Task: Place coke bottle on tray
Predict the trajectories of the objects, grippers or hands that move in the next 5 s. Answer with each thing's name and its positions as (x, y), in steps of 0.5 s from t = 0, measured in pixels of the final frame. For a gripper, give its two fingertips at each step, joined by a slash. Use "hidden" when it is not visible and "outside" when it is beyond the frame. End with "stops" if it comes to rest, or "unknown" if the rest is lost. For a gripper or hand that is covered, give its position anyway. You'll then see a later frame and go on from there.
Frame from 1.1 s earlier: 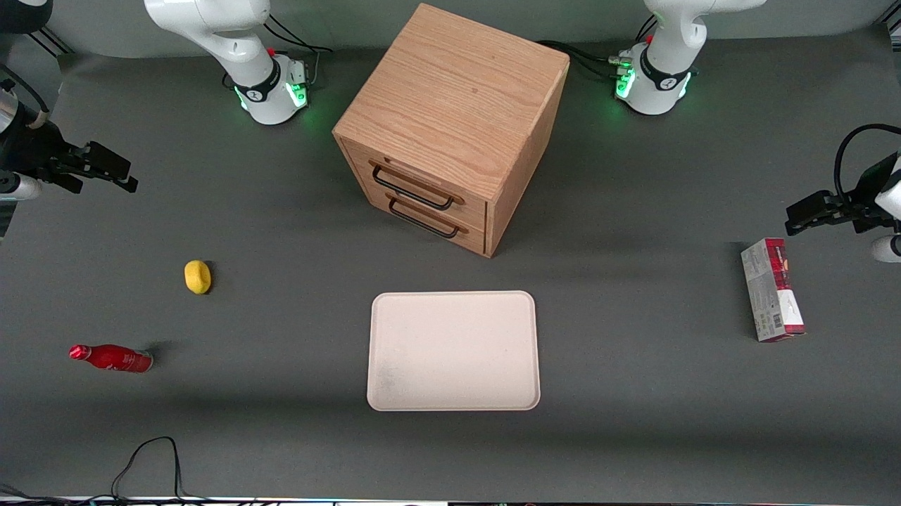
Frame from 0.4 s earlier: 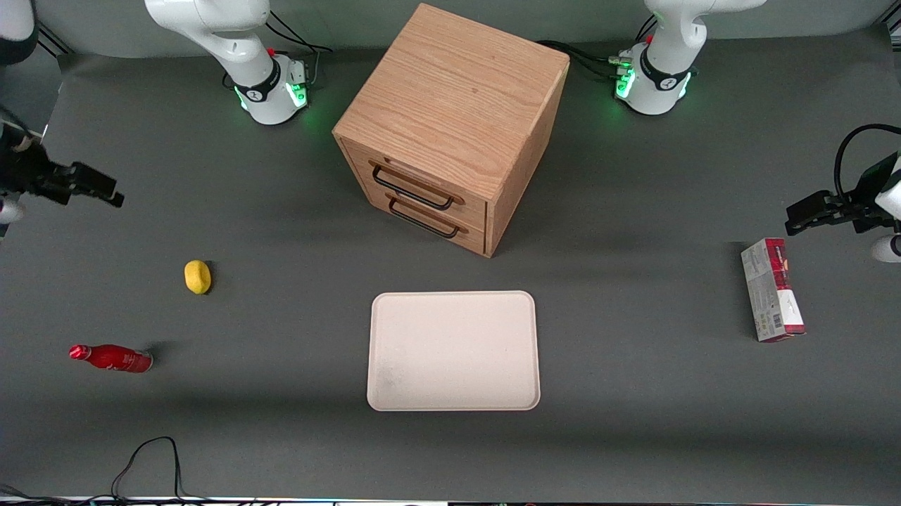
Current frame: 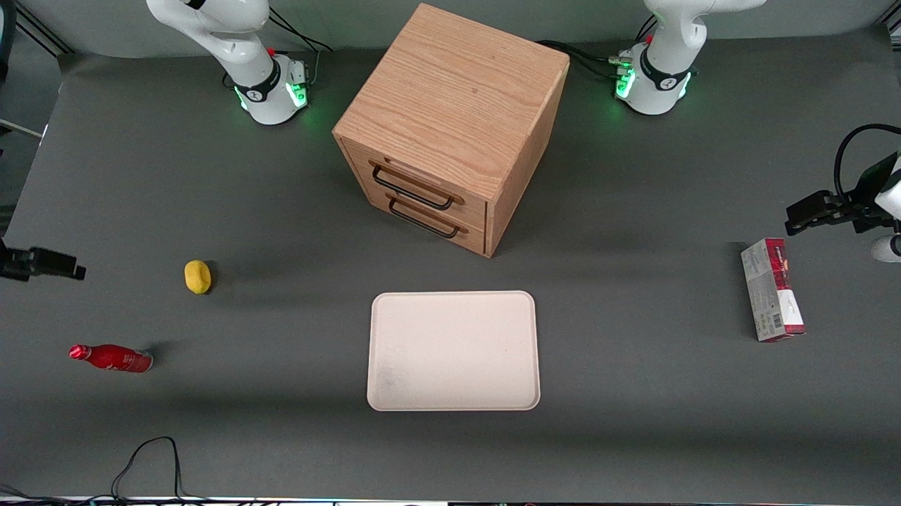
red coke bottle: (114, 358) (114, 358) (114, 358) (114, 358) (115, 358) (114, 364) (118, 322) (244, 318) (328, 325) (366, 363) (384, 368)
gripper: (33, 277)/(84, 276) (43, 327)/(90, 322) (60, 351)/(101, 347) (71, 356)/(109, 352) (89, 357)/(103, 355) (87, 362)/(104, 361) (83, 317)/(103, 318) (212, 307)/(230, 310) (305, 314)/(324, 316) (345, 352)/(362, 354) (366, 359)/(381, 361)

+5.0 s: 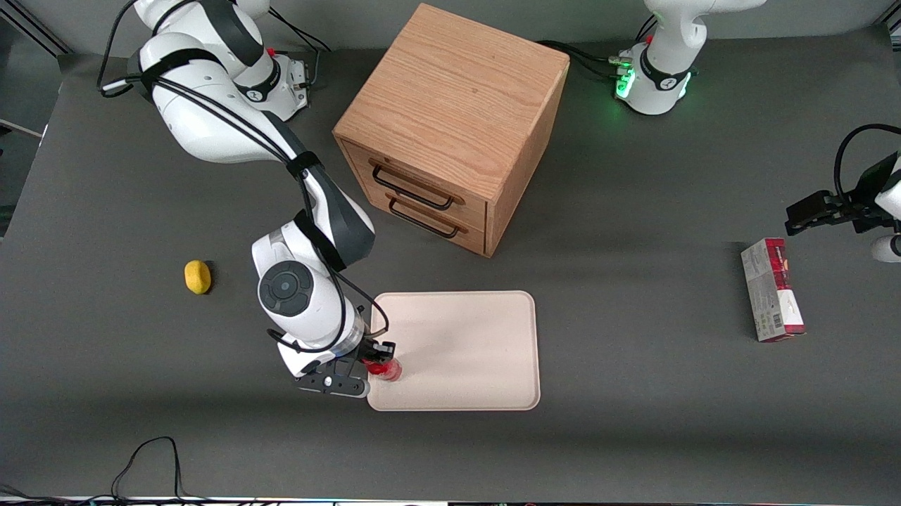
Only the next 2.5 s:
gripper: (366, 359)/(381, 361) (362, 366)/(389, 369) (340, 360)/(384, 365) (231, 297)/(281, 297) (137, 238)/(187, 239) (104, 198)/(155, 201)

